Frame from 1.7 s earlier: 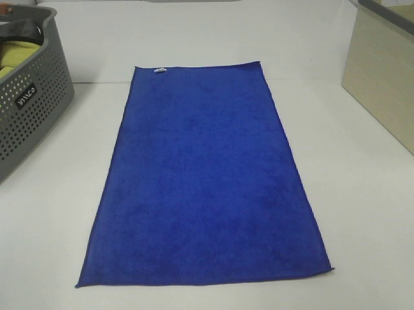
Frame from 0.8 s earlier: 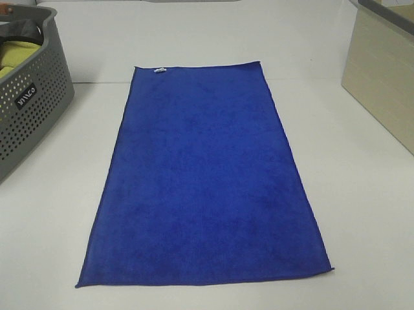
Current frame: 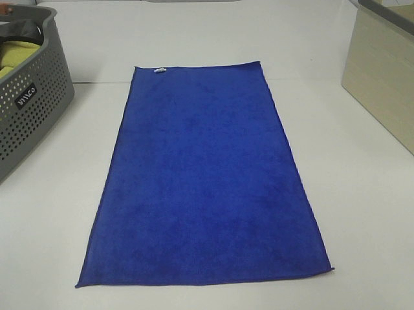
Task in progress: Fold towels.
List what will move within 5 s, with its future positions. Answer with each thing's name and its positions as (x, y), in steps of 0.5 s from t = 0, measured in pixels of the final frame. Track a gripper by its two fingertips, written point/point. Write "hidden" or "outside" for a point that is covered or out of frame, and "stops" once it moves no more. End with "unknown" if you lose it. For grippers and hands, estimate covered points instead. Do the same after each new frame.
blue towel: (204, 182) (204, 182) (204, 182) (204, 182) (204, 182) (204, 182) (204, 182) (204, 182) (205, 182) (206, 181) (205, 194)
left gripper: outside outside outside outside outside outside (59, 206)/(24, 223) (97, 219)/(69, 237) (132, 223)/(104, 237) (134, 223)/(120, 231) (109, 247)/(106, 251)
right gripper: outside outside outside outside outside outside (367, 189)/(409, 208) (327, 194)/(372, 212) (297, 211)/(336, 229) (293, 225)/(311, 235) (316, 250)/(320, 255)

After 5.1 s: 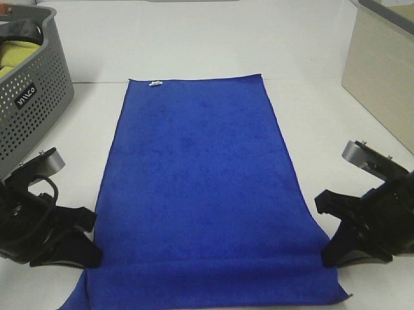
blue towel: (205, 201) (203, 209) (204, 169) (204, 135) (201, 121) (200, 121) (199, 125) (199, 125) (199, 125) (199, 125) (202, 127)
left gripper: (101, 258)/(98, 262) (91, 260)/(88, 265) (124, 168)/(120, 172) (150, 89)/(146, 92) (148, 73)/(144, 77) (151, 71)/(134, 77) (151, 85)/(122, 93) (145, 107)/(114, 114) (144, 120)/(112, 127) (142, 132)/(110, 141) (138, 148)/(133, 151)
right gripper: (323, 258)/(327, 263) (331, 258)/(334, 263) (306, 164)/(309, 168) (283, 90)/(286, 93) (275, 83)/(278, 85) (266, 88)/(284, 94) (268, 98)/(299, 107) (273, 108)/(304, 118) (270, 119)/(297, 129) (266, 130)/(291, 140) (274, 143)/(277, 146)

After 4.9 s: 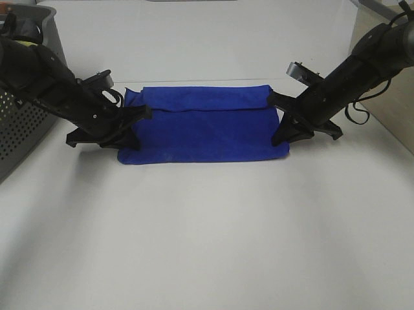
blue towel: (202, 125) (202, 143) (204, 136) (198, 125) (198, 125) (197, 126) (197, 126) (198, 126) (191, 125) (174, 117) (186, 117)
left gripper: (139, 145)/(135, 148) (128, 165)/(124, 168) (127, 136)/(124, 139) (132, 107)/(128, 110) (141, 108)/(118, 118) (148, 111)/(107, 126) (143, 113)/(101, 123) (142, 117)/(116, 125) (132, 113)/(123, 116) (121, 84)/(114, 86) (165, 81)/(157, 82)
right gripper: (272, 140)/(276, 143) (286, 160)/(289, 162) (287, 136)/(291, 138) (276, 117)/(280, 119) (266, 112)/(286, 121) (258, 108)/(293, 123) (262, 105)/(297, 119) (260, 102)/(296, 117) (260, 101)/(295, 117) (261, 105)/(296, 120) (261, 108)/(296, 124)

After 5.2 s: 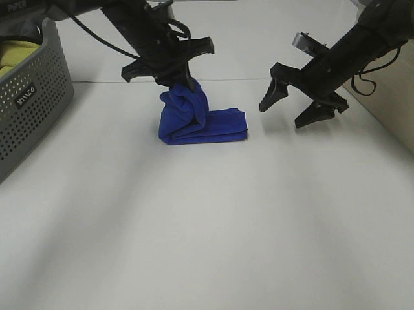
blue towel: (197, 120) (209, 119) (212, 120) (213, 120) (217, 121) stops
left gripper: (193, 87)/(186, 88) (229, 77)/(195, 90) (221, 27)/(187, 47) (153, 10)/(147, 14) (146, 9)/(143, 13) (145, 13)/(140, 19) (173, 12)/(136, 26) outside outside outside outside
right gripper: (261, 108)/(296, 125) (257, 104)/(292, 121) (241, 66)/(272, 90) (190, 70)/(216, 98) (213, 91)/(239, 118) (224, 86)/(251, 112) (244, 93)/(275, 116) (271, 55)/(312, 74) outside outside outside

